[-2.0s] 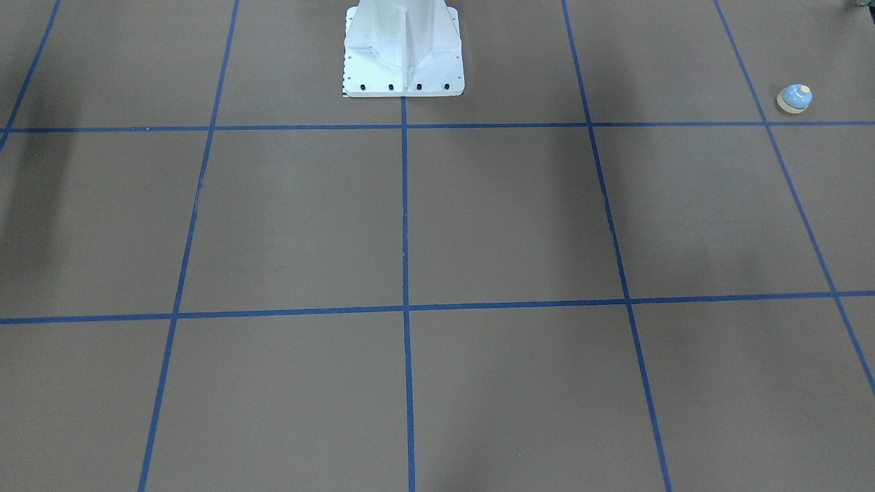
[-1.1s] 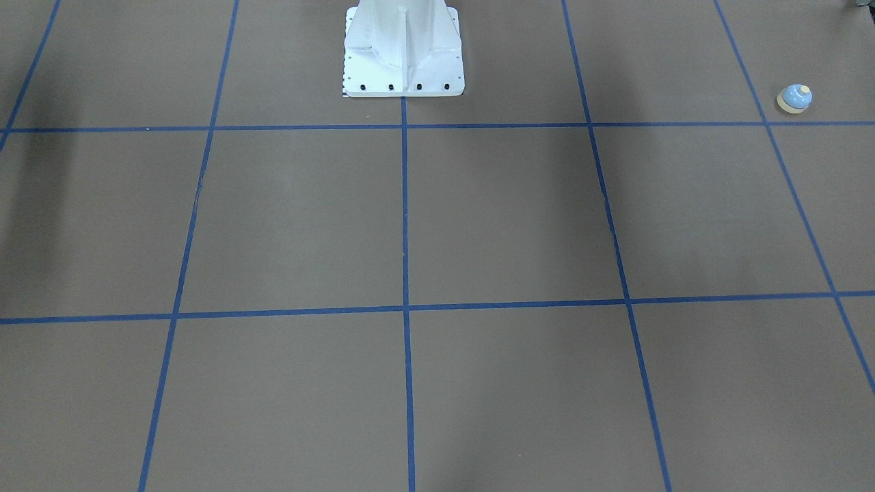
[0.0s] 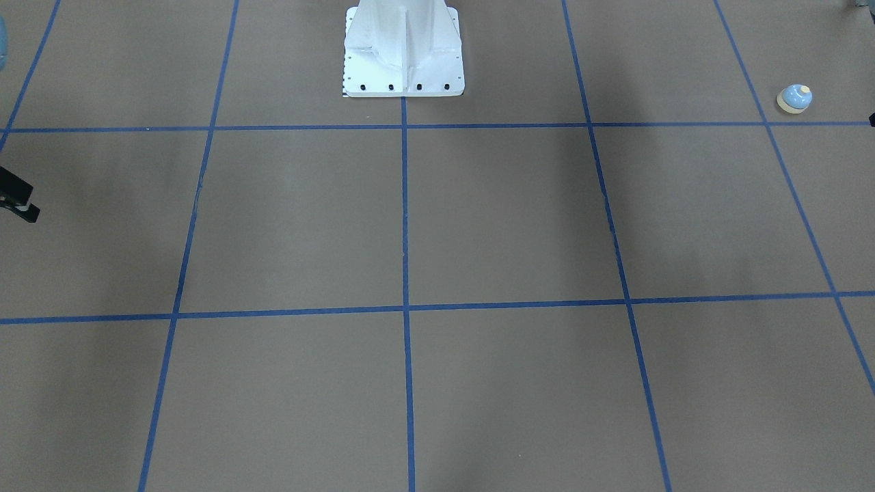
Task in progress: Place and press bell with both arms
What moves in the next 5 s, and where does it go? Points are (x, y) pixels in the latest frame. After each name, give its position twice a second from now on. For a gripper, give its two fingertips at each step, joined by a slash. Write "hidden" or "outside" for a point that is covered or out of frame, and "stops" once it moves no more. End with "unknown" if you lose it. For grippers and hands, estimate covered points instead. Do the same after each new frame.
robot's left gripper: outside/(872, 124) outside/(829, 102) (856, 83)/(814, 75) (849, 79)/(808, 71) (845, 92)/(805, 84) (831, 104)/(791, 97) (822, 107)/(783, 100) (818, 107)/(779, 100) (814, 105)/(775, 98) (814, 103)/(775, 95) (807, 102)/(777, 96)
robot's right gripper: (35, 218)/outside (67, 217)/(7, 219) (73, 217)/(12, 219) (78, 217)/(18, 220) stops

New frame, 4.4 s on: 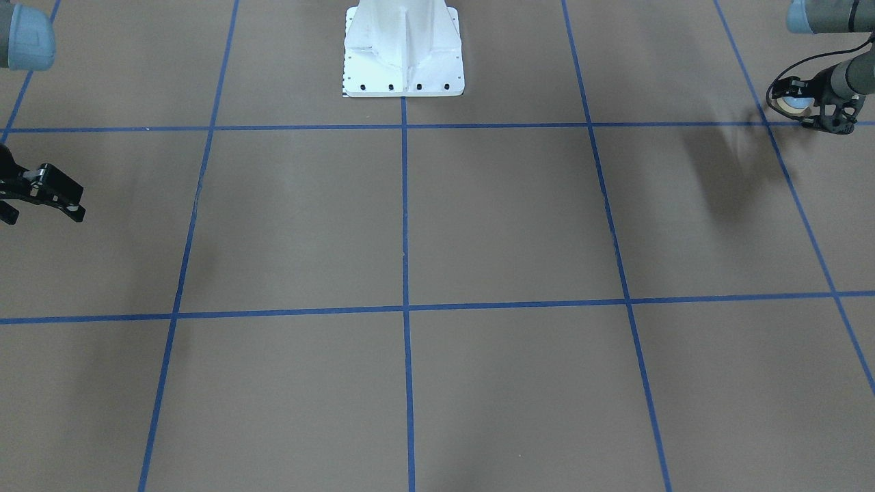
small blue bell: (794, 98) (793, 96) (791, 94) (780, 108) (764, 134) (716, 158) (628, 177) (514, 212) (434, 242) (409, 253) (404, 254)
robot's left gripper: (814, 103)/(775, 96) (809, 102)/(776, 95) (804, 101)/(777, 94) (793, 98)/(765, 89) (780, 132)/(749, 124) (746, 171)/(711, 165) (644, 182)/(605, 178) (508, 200)/(471, 203) (442, 235)/(408, 240) (428, 241)/(394, 244) (429, 241)/(382, 244)
robot's right gripper: (83, 218)/(22, 221) (84, 219)/(22, 222) (82, 220)/(20, 223) (79, 220)/(17, 222) (72, 221)/(9, 222) (68, 222)/(5, 223) (65, 221)/(2, 223) (62, 227)/outside (68, 246)/(1, 255) (74, 251)/(7, 261) (80, 252)/(12, 262)

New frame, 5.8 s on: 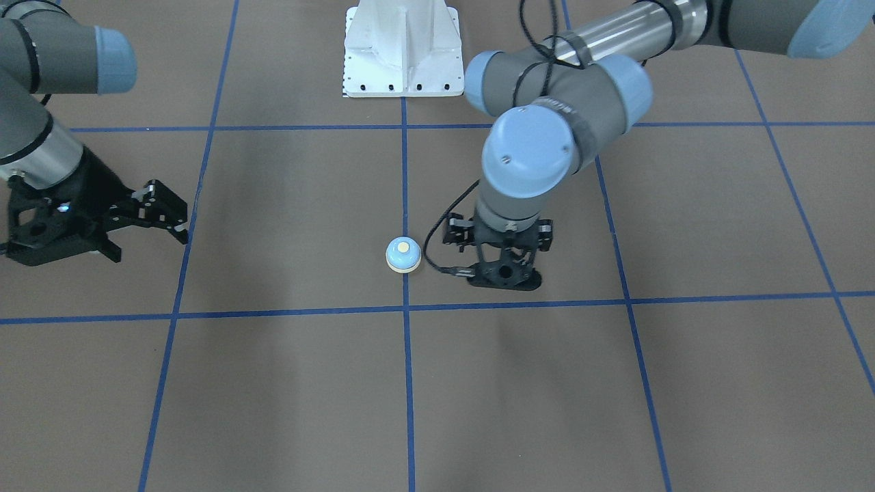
robot's left gripper: (516, 251)/(462, 247) (692, 217)/(634, 205) outside/(816, 180) outside outside outside outside stops
robot's right gripper: (183, 240)/(122, 257) (297, 229)/(239, 243) (386, 219)/(330, 229) (436, 220)/(385, 226) (421, 225)/(406, 227) (409, 235)/(409, 235) (407, 241)/(407, 241) (405, 245)/(405, 245) stops

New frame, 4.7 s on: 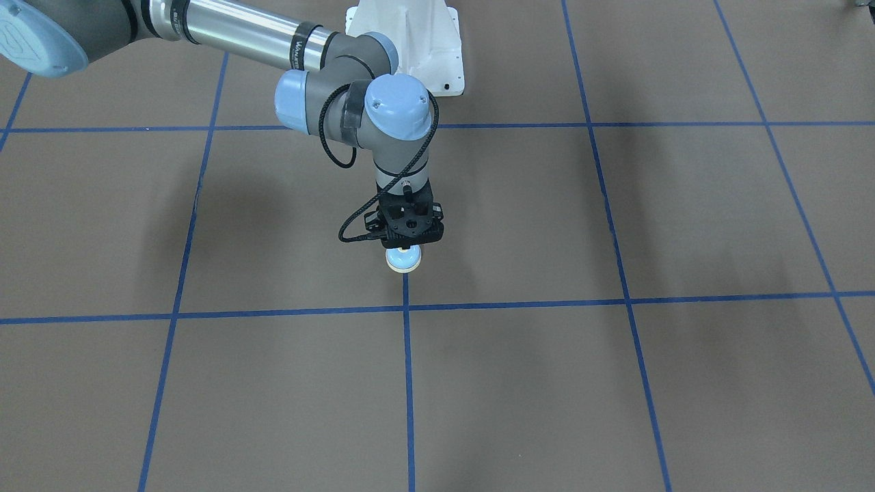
robot's right gripper: (407, 249)/(407, 249) (405, 253)/(403, 253) (351, 275)/(300, 281) (165, 308)/(95, 324) outside outside outside stops

